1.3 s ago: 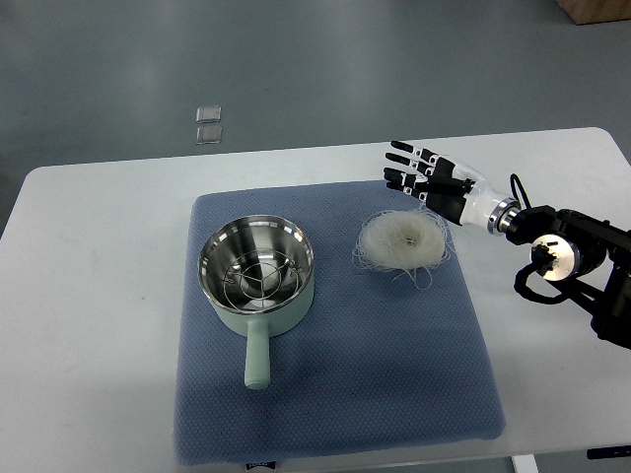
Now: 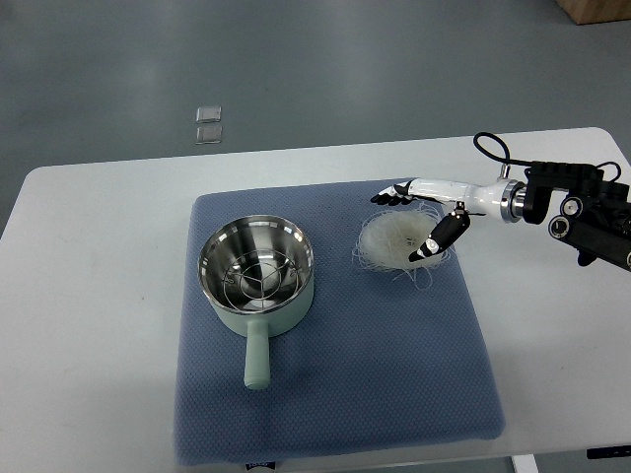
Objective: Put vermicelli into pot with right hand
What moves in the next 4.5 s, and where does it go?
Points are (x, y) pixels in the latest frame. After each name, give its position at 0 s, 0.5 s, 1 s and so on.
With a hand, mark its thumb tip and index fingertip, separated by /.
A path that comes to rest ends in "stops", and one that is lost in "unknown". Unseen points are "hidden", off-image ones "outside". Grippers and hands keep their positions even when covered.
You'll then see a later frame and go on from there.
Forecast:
white vermicelli bundle: (402, 241) (401, 242) (401, 243) (402, 245) (345, 226) (288, 208) (261, 234) (256, 268) stops
black and white robot hand: (410, 259)/(372, 200) (415, 265)/(376, 207) (415, 267)/(381, 212) (400, 255)/(390, 211) (345, 235)/(328, 187) (291, 216)/(265, 162) (272, 229)/(223, 172) (290, 227)/(229, 160) (358, 192)/(313, 134) (402, 174)/(367, 126)

